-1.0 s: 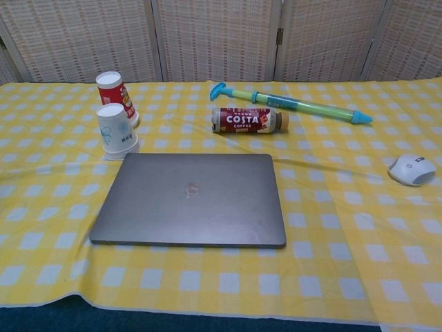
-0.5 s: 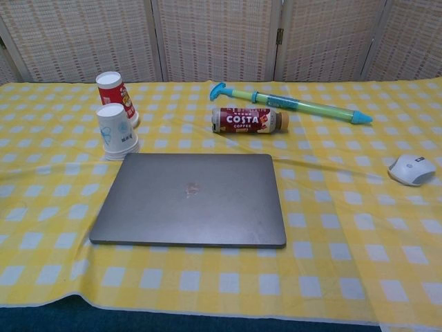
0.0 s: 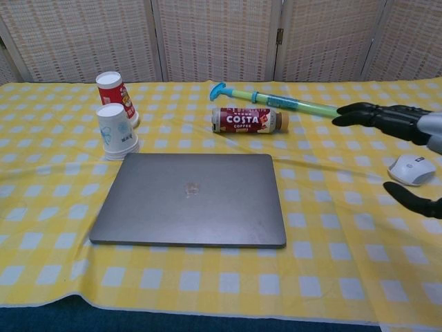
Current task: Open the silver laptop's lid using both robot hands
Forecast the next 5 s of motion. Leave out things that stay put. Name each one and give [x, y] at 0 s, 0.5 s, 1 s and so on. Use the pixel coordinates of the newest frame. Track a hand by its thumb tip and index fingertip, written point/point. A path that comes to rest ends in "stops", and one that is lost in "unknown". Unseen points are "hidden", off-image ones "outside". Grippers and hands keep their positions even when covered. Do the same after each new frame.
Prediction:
silver laptop: [193, 197] [193, 197] [193, 197] [193, 196] [193, 194] [193, 189] [192, 185] [190, 183] [190, 181] stops
left robot hand: outside outside outside outside outside outside outside [3, 219]/[67, 181] [69, 230]/[129, 207] [90, 225]/[141, 207] [90, 228]/[140, 209]
right robot hand: [385, 185]/[333, 122] [237, 240]/[192, 178] [200, 247]/[157, 191] [183, 247]/[143, 193] [182, 243]/[142, 190] [178, 232]/[141, 187] [173, 219]/[135, 180] [169, 199]/[130, 163] [168, 185]/[129, 151] [166, 179]/[127, 145] [179, 157]/[141, 122]

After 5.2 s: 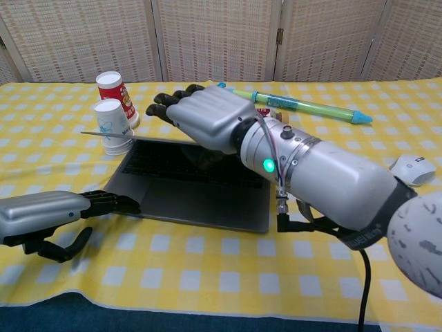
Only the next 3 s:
silver laptop: [189, 177] [190, 154] [193, 140] [195, 136] stops
left robot hand: [90, 229]/[139, 210] [89, 228]/[138, 211] [88, 228]/[138, 211] [87, 227]/[136, 210] [81, 223]/[131, 205] [47, 198]/[100, 177] [3, 169]/[60, 144]
right robot hand: [184, 148]/[147, 113] [223, 109]/[183, 65] [255, 78]/[216, 31] [268, 61]/[238, 18] [269, 51]/[246, 13] [307, 44]/[280, 7] [373, 45]/[338, 4]

